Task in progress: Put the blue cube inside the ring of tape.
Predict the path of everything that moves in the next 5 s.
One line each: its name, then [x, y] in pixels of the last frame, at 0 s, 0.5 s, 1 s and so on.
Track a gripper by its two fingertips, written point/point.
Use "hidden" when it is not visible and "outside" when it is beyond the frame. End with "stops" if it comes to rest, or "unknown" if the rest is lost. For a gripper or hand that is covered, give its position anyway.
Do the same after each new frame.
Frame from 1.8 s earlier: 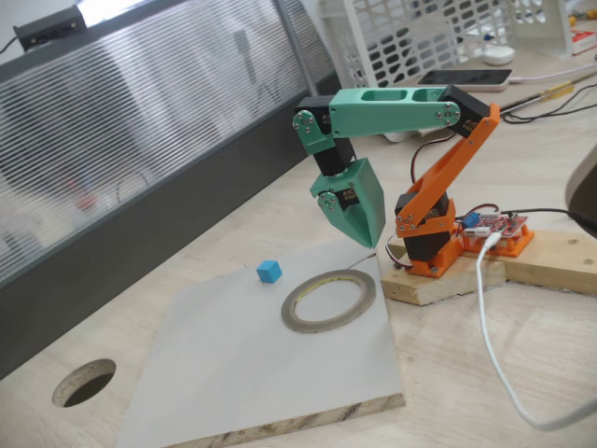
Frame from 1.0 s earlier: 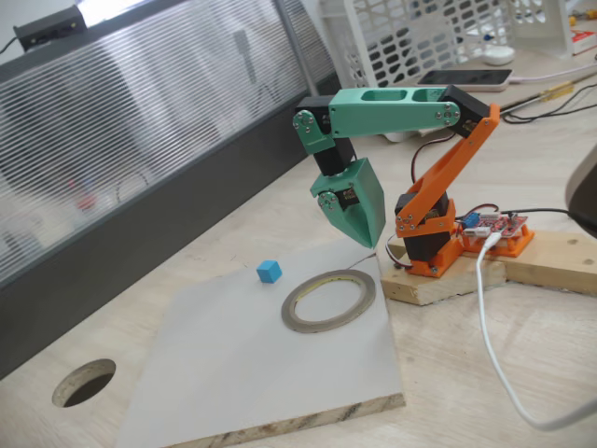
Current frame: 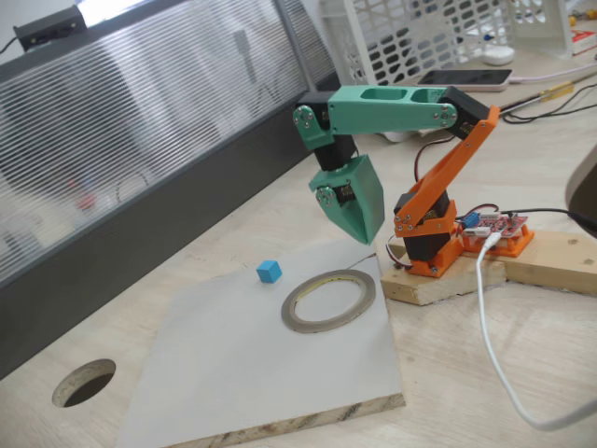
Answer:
green gripper: [367, 244]/[370, 244] [332, 227]/[336, 227] [280, 236]/[284, 236] [266, 254]/[270, 254] [255, 256]/[258, 256] [253, 258]/[256, 258] [250, 261]/[253, 261] [247, 264]/[251, 264] [229, 263]/[252, 264] [219, 259]/[261, 263] [227, 268]/[272, 268]

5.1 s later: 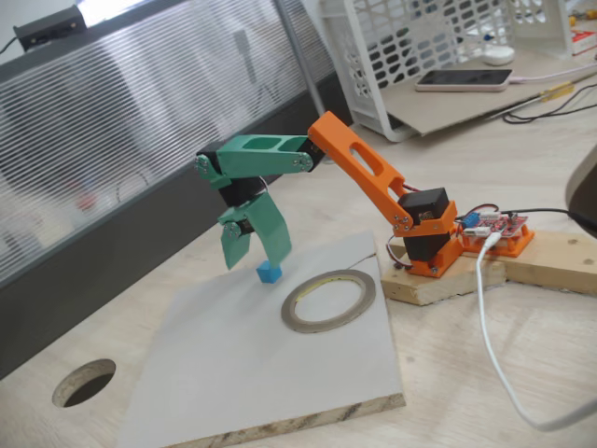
blue cube: [269, 272] [268, 271] [265, 271] [265, 271] [265, 271] [264, 271] [264, 271] [273, 272] [273, 272] [284, 260] [285, 242]
green gripper: [229, 270]/[274, 270] [220, 267]/[264, 273] [231, 267]/[272, 271] [247, 274]/[273, 273] [252, 275]/[273, 273] [249, 279]/[271, 276] [246, 283]/[268, 279] [257, 283]/[271, 280] [257, 283]/[271, 280] [267, 272]/[283, 268] [268, 253]/[285, 250]

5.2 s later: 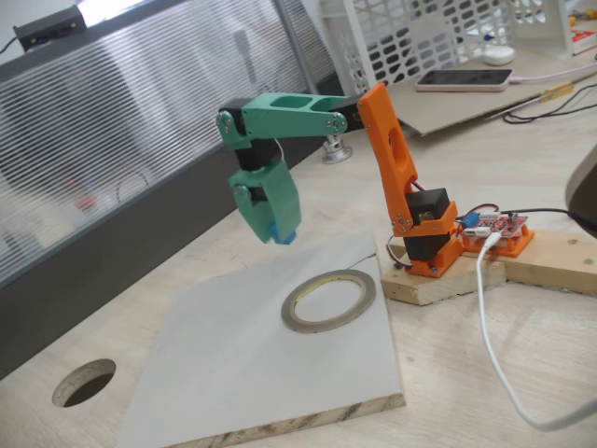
blue cube: [283, 233] [307, 248] [311, 261] [310, 265] [323, 281] [327, 287] stops
green gripper: [265, 244]/[283, 241] [290, 261]/[308, 256] [296, 273]/[316, 268] [295, 278]/[316, 274] [308, 294]/[330, 288] [314, 300]/[335, 293] stops

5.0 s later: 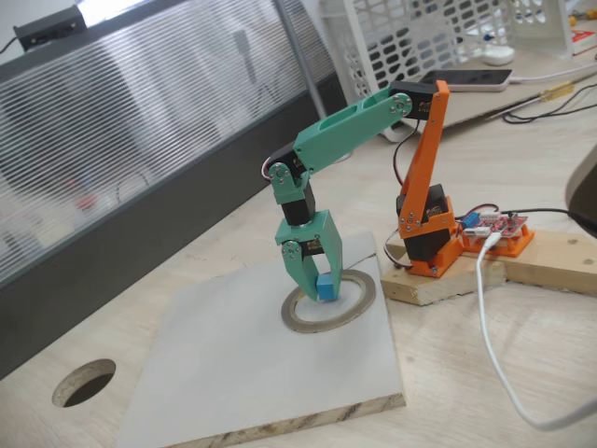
green gripper: [314, 300]/[335, 293] [314, 300]/[335, 293] [314, 300]/[335, 293] [296, 303]/[333, 295] [289, 298]/[332, 291] [293, 278]/[335, 270] [311, 261]/[350, 245] [317, 264]/[356, 247] [337, 262]/[367, 247] [362, 248]/[373, 242] [377, 247]/[382, 245]

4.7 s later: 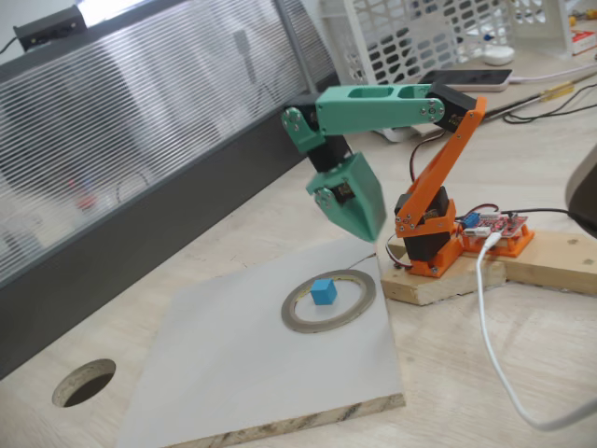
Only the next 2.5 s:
green gripper: [372, 243]/[376, 241] [381, 250]/[385, 249] stops

